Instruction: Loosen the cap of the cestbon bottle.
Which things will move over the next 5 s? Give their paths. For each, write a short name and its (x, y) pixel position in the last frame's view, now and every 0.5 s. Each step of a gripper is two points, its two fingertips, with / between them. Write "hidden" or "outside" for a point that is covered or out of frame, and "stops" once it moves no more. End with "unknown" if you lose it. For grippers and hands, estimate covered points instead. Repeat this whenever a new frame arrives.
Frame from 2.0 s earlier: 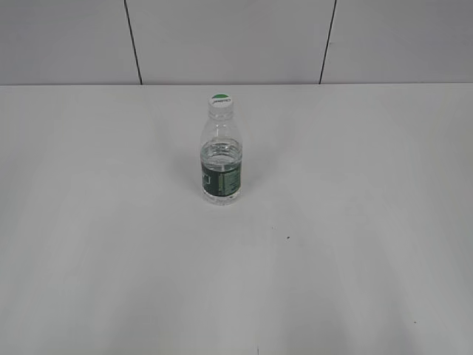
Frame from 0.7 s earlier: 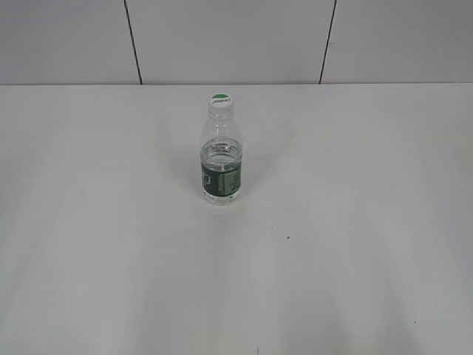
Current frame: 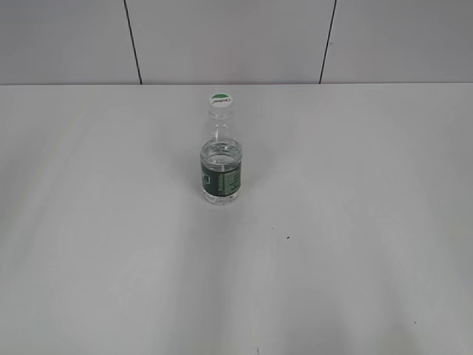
robot's left gripper: outside outside (52, 61)/(88, 71) (127, 151)/(151, 165) (170, 164)/(188, 183) (200, 163)/(218, 182) (209, 159)/(226, 178) (222, 150)/(237, 169) (242, 154)/(257, 174) (241, 156)/(256, 174) (241, 156)/(253, 171)

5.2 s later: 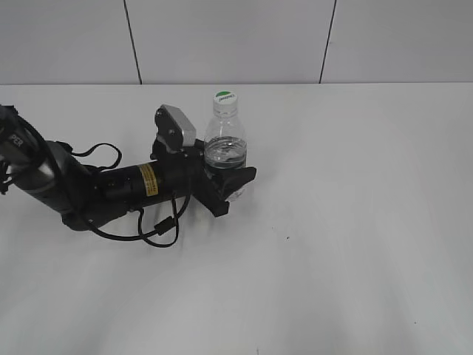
clear water bottle with green label: (225, 151) (201, 160) (213, 172) (230, 180) (237, 183) (240, 186) (241, 187) (242, 186) (241, 184) stops
white and green bottle cap: (225, 101) (198, 106) (215, 119) (233, 127) (240, 131) (242, 133) (243, 135) (243, 133) (243, 130) stops
robot's left gripper: (240, 155)/(253, 170) (219, 163)/(231, 179) (231, 179)/(238, 201) (257, 185)/(262, 208) (261, 194)/(267, 216) (262, 193)/(268, 214) (262, 193)/(268, 214) (262, 193)/(268, 214) (262, 188)/(269, 208) stops
robot's right gripper: outside outside outside outside outside outside outside outside outside (384, 39)/(429, 25) (274, 58)/(317, 44)

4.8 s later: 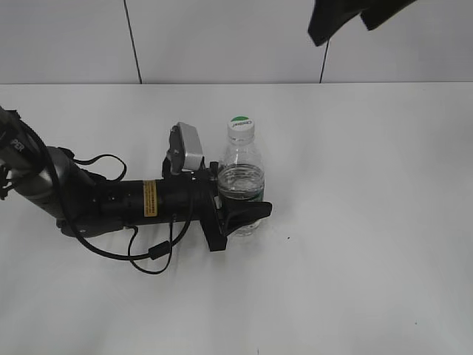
robot's right gripper: (318, 37)/(361, 22) (250, 77)/(293, 64) (231, 111)/(272, 99) (225, 121)/(265, 111) (223, 125)/(263, 114) (222, 128)/(263, 115) (223, 129)/(264, 116) (227, 133)/(261, 121) (232, 131)/(252, 124) (229, 136)/(242, 123) (232, 138)/(235, 122)

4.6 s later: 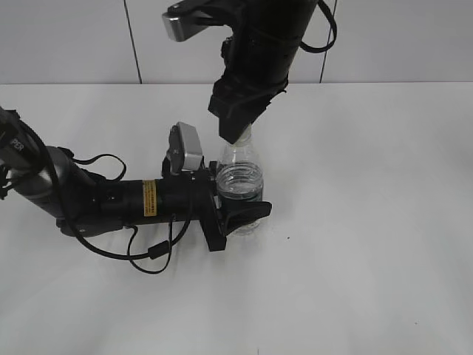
white and green bottle cap: (238, 127) (237, 126) (236, 124) (235, 106) (247, 73) (291, 38) (357, 25) (406, 65) (418, 142) (417, 156) (412, 173)
robot's right gripper: (229, 137)/(239, 123) (234, 138)/(234, 121) (239, 137)/(229, 119) (238, 120)/(227, 101) (232, 85)/(240, 67) (280, 34)/(302, 23) (348, 18)/(370, 12) (404, 85)/(426, 81) (402, 144)/(423, 140) (414, 161)/(433, 159) (400, 181)/(418, 179)

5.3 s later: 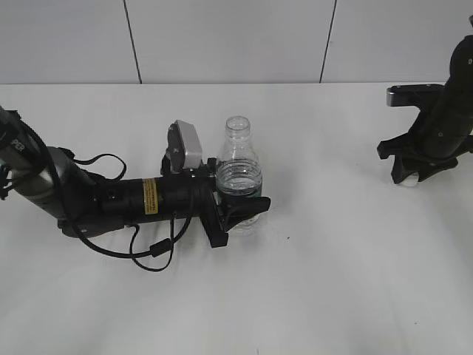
robot's left gripper: (259, 181)/(268, 200) (259, 181)/(268, 200) (259, 181)/(268, 201) (258, 177)/(269, 200) (260, 138)/(273, 159) (260, 71)/(275, 88) outside (27, 16)/(68, 15) outside/(10, 63) outside/(25, 67) outside/(31, 75)
robot's right gripper: (399, 179)/(416, 177) (395, 179)/(419, 176) (397, 185)/(422, 182) (400, 174)/(425, 171) (403, 180)/(428, 177) (407, 167)/(434, 163) (418, 148)/(445, 145) (430, 137)/(459, 133) (436, 139)/(471, 135) (461, 136)/outside (468, 121)/outside

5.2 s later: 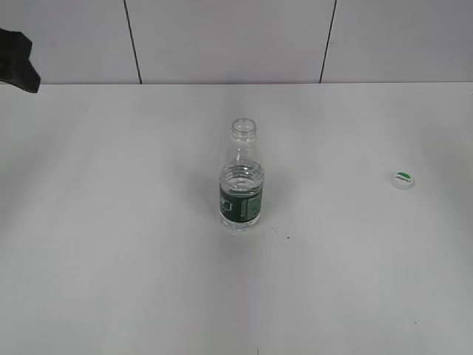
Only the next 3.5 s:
robot's left gripper: outside/(27, 80) outside outside stops

